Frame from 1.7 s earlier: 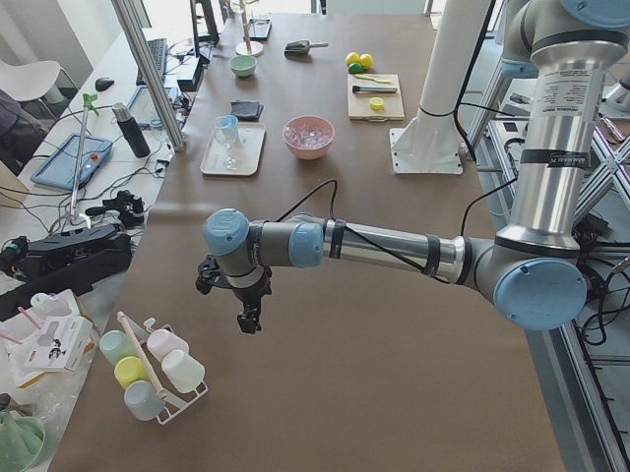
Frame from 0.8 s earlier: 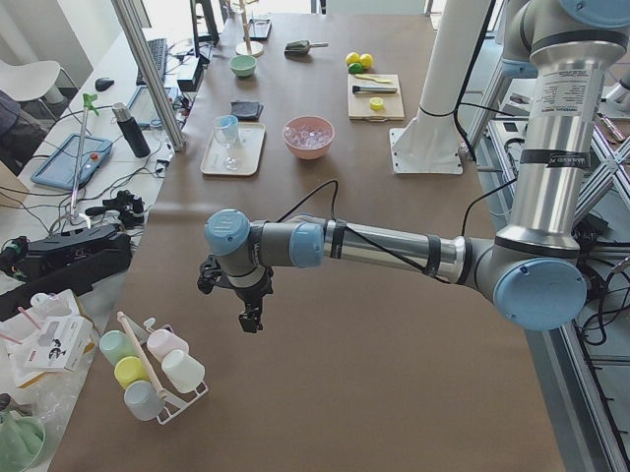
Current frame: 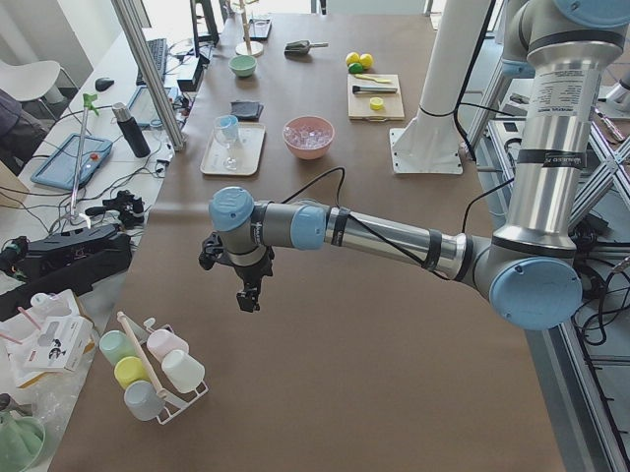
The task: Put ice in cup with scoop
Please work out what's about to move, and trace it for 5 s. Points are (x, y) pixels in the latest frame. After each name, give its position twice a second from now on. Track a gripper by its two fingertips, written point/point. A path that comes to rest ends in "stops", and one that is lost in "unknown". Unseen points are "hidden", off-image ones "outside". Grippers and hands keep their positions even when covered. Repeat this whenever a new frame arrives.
metal scoop: (302, 47) (302, 47) (302, 47) (302, 47) (302, 47) (302, 47) (302, 47) (301, 47) (300, 46) (290, 40) (283, 39)
robot's left gripper: (256, 314)/(268, 283) (257, 289)/(272, 261) (262, 274)/(279, 247) (271, 254)/(289, 231) (279, 243)/(298, 222) (287, 226)/(308, 208) (289, 215)/(313, 202) (295, 206)/(319, 200) (301, 198)/(325, 195) (309, 191)/(333, 189) (305, 183)/(328, 184)
robot's right gripper: (325, 20)/(324, 13) (325, 20)/(325, 13) (322, 22)/(324, 15) (318, 33)/(322, 26) (318, 43)/(322, 37) (319, 51)/(323, 44) (319, 55)/(323, 48) (322, 55)/(323, 53) (324, 55)/(324, 53) (312, 42)/(311, 40) (307, 34)/(305, 32)

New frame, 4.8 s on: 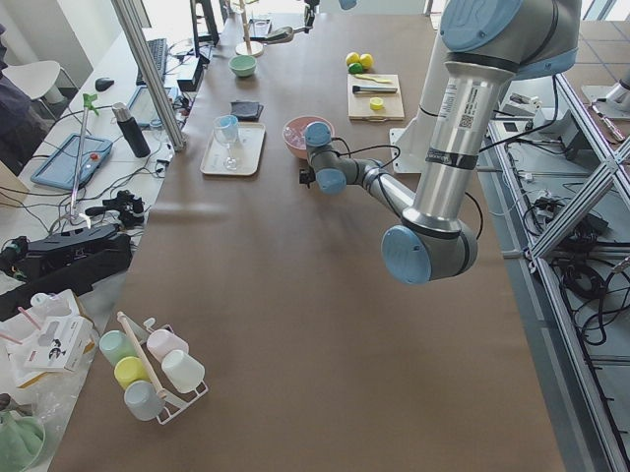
metal scoop: (282, 35) (286, 45) (291, 54) (297, 63) (305, 74) (313, 84) (316, 92) (316, 100) (316, 107) (314, 111) (311, 115)
robot's left gripper: (307, 185)/(330, 185) (304, 180)/(327, 181) (304, 176)/(327, 177) (306, 174)/(329, 174) (307, 176)/(329, 177) (301, 162)/(323, 164) (298, 163)/(320, 164) (297, 164)/(319, 165) (295, 166)/(317, 166) (299, 165)/(321, 164) (301, 164)/(323, 163)
robot's right gripper: (306, 37)/(305, 35) (310, 31)/(308, 29) (307, 37)/(304, 36) (316, 48)/(312, 46) (322, 53)/(317, 52) (326, 57)/(321, 56) (325, 62)/(320, 61) (324, 73)/(319, 73) (321, 82)/(316, 81) (319, 88)/(314, 87) (320, 91)/(315, 90)

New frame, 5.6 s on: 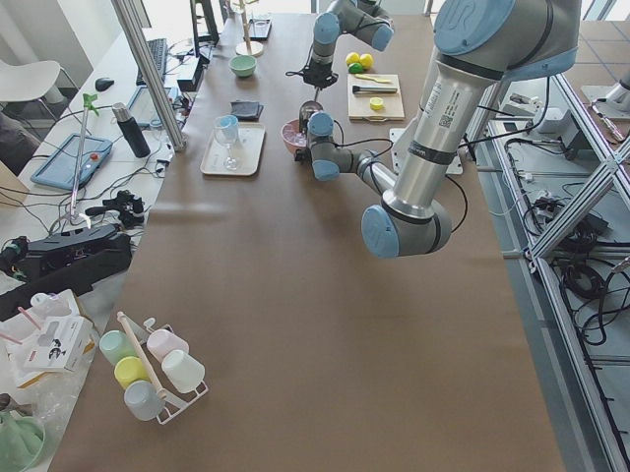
metal scoop: (311, 113) (308, 113) (305, 114) (303, 114) (301, 115) (300, 116) (299, 117) (296, 112) (288, 101) (280, 90) (264, 88)
clear ice cube: hidden hidden hidden hidden hidden hidden (282, 144) (277, 164) (280, 170) (283, 175) (283, 177)
robot's right gripper: (322, 92)/(317, 91) (322, 97)/(318, 95) (321, 100)/(317, 98) (318, 99)/(313, 97) (317, 100)/(313, 98) (317, 101)/(313, 99) (318, 102)/(314, 100) (318, 99)/(314, 98) (318, 97)/(314, 96) (312, 87)/(308, 86) (287, 75)/(284, 73)

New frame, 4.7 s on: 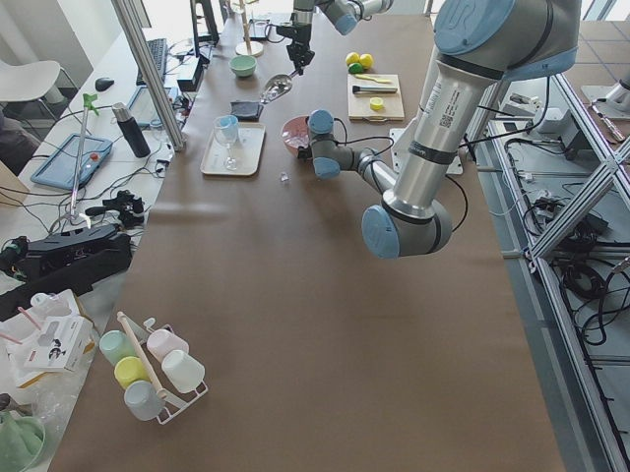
metal scoop: (278, 87) (257, 89) (237, 91) (237, 91) (239, 91) (244, 87) (256, 72) (268, 56) (283, 48) (294, 48) (297, 50)
robot's left gripper: (305, 161)/(327, 161) (307, 157)/(329, 157) (306, 152)/(329, 154) (301, 157)/(325, 156) (293, 167)/(316, 161) (274, 194)/(294, 179) (242, 236)/(259, 213) (241, 302)/(250, 270) (260, 347)/(269, 311) (264, 346)/(273, 310) (268, 351)/(277, 314)
robot's right gripper: (306, 82)/(302, 80) (277, 74)/(274, 72) (261, 80)/(258, 78) (261, 81)/(258, 79) (262, 78)/(259, 76) (263, 74)/(259, 72) (270, 68)/(267, 66) (288, 52)/(287, 50) (305, 50)/(305, 48) (316, 53)/(316, 51) (319, 54)/(319, 53)

